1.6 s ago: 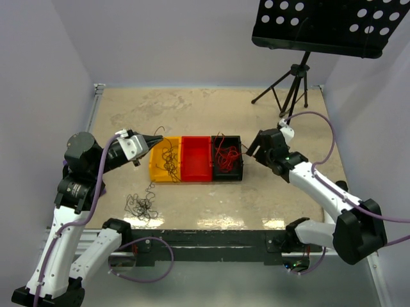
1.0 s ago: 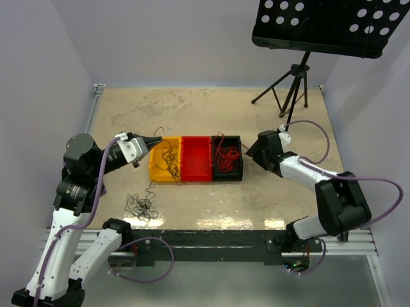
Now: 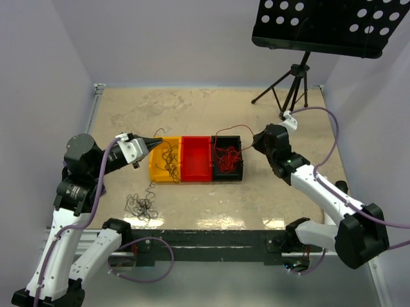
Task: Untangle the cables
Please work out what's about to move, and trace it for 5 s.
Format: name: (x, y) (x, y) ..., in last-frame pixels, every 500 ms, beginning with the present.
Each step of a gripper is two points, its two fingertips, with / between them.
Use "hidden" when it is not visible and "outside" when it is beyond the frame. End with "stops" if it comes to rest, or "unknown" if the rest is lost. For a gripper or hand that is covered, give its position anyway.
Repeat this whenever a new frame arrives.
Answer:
robot's left gripper: (162, 139)/(162, 139) (163, 139)/(163, 139) (164, 138)/(164, 138) (163, 138)/(163, 139) (162, 140)/(162, 141) (163, 140)/(163, 140) (163, 140)/(163, 140) (162, 138)/(163, 139) (160, 132)/(160, 133) (159, 132)/(159, 132) (155, 129)/(156, 129)
robot's right gripper: (255, 137)/(255, 137) (246, 155)/(246, 155) (250, 162)/(250, 162) (239, 156)/(239, 156) (235, 160)/(235, 160) (231, 157)/(232, 158) (227, 146)/(235, 148) (210, 139)/(224, 138) (194, 145)/(206, 141) (198, 149)/(208, 145) (204, 148)/(204, 148)

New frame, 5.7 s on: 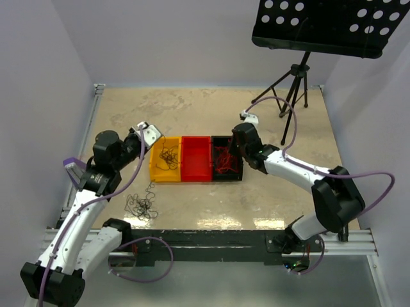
thin black cable: (141, 206) (141, 206) (141, 206) (141, 206) (141, 206) (141, 206) (141, 206) (141, 206) (141, 206) (141, 206) (149, 204)
robot's left gripper: (154, 134)/(154, 134) (160, 145)/(160, 146) (165, 152)/(166, 153) (161, 126)/(172, 143) (132, 123)/(149, 141) (137, 131)/(152, 149) stops
robot's right gripper: (230, 145)/(230, 145) (228, 153)/(228, 153) (224, 146)/(231, 147) (222, 126)/(235, 127) (161, 182)/(173, 174) (148, 194)/(159, 188) (152, 194)/(153, 193) (155, 181)/(156, 180) (151, 194)/(159, 191) (145, 191)/(150, 189) (152, 183)/(152, 183)

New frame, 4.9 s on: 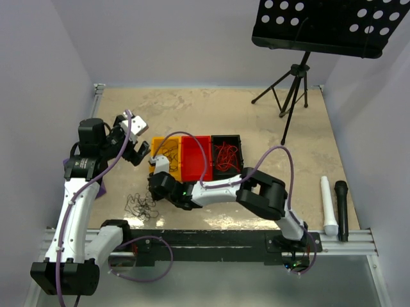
thin black cable: (142, 203) (170, 194) (173, 189) (172, 183) (174, 170) (188, 161) (219, 135) (220, 125) (197, 130) (192, 137) (192, 143)
thin black cable: (142, 206) (170, 196) (173, 193) (172, 188) (172, 179) (173, 190) (169, 196) stops
robot's left gripper: (134, 133)/(150, 150) (146, 144)/(156, 164) (162, 165)/(163, 189) (165, 173)/(165, 181) (164, 179)/(164, 179) (158, 181)/(158, 181) (152, 187)/(152, 187) (152, 163)/(154, 185) stops
robot's right gripper: (150, 188)/(150, 188) (165, 172)/(165, 172) (169, 166)/(169, 166) (167, 163)/(167, 163) (173, 155)/(173, 155) (211, 118)/(211, 118) (249, 95)/(249, 95) (243, 92)/(243, 92) (201, 103)/(201, 103) (186, 116)/(186, 116) (185, 117)/(185, 117)

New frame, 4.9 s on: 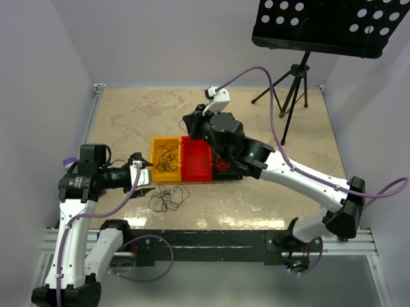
thin black cable: (192, 142) (193, 150) (193, 155) (195, 161) (197, 164) stops
thin black cable: (168, 198) (168, 198) (168, 198) (168, 198) (168, 198) (168, 198) (168, 198) (167, 198) (166, 198) (174, 198) (167, 183)
robot's left gripper: (153, 165)/(155, 187) (152, 166)/(155, 188) (152, 167)/(155, 189) (152, 167)/(155, 188) (152, 166)/(155, 188) (151, 163)/(155, 185) (152, 165)/(155, 186) (151, 165)/(155, 186) (151, 167)/(155, 188) (153, 168)/(156, 190) (159, 169)/(163, 191)
robot's right gripper: (185, 116)/(185, 116) (189, 125)/(189, 125) (190, 127)/(190, 127) (190, 140)/(190, 140) (192, 153)/(192, 153) (187, 151)/(197, 149) (172, 180)/(181, 175) (185, 197)/(195, 191) (186, 190)/(186, 190) (179, 179)/(179, 179) (171, 161)/(171, 161)

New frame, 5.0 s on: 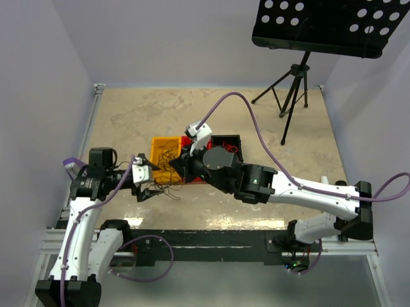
thin black cable: (166, 182) (168, 191) (168, 178) (180, 167) (192, 156) (196, 149) (189, 149) (174, 157) (170, 158) (179, 159) (174, 159)
robot's left gripper: (160, 169)/(163, 191) (162, 184)/(162, 187) (156, 185)/(157, 190) (152, 185)/(152, 186) (149, 179)/(150, 189) (158, 162)/(164, 187) (166, 165)/(168, 177) (166, 159)/(169, 181) (167, 167)/(167, 169) (166, 167)/(167, 175) (166, 163)/(167, 176)
robot's right gripper: (170, 161)/(170, 161) (170, 154)/(170, 154) (183, 135)/(183, 135) (191, 131)/(191, 131) (205, 108)/(205, 108) (197, 109)/(197, 109) (185, 103)/(185, 103) (184, 103)/(184, 103) stops

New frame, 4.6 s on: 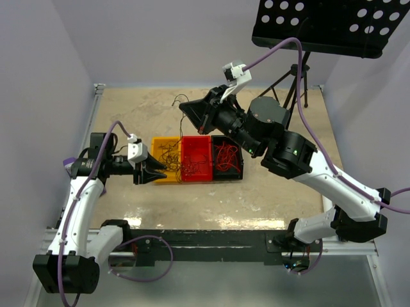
thin black cable: (181, 159) (173, 159) (172, 159) (175, 155) (185, 140) (212, 124) (249, 121) (276, 132) (280, 149) (276, 155) (272, 162)
robot's left gripper: (166, 167)/(167, 175) (166, 164)/(167, 173) (166, 168)/(166, 169) (164, 171)/(164, 171) (160, 174)/(160, 174) (157, 177)/(157, 178) (151, 187)/(151, 187) (133, 198)/(133, 199) (127, 199)/(127, 199) (121, 193)/(121, 193) (120, 192)/(120, 192)
robot's right gripper: (182, 103)/(182, 103) (182, 103)/(182, 103) (182, 103)/(182, 103) (200, 81)/(200, 81) (226, 64)/(226, 64) (299, 37)/(299, 37) (379, 23)/(379, 23) outside outside outside outside

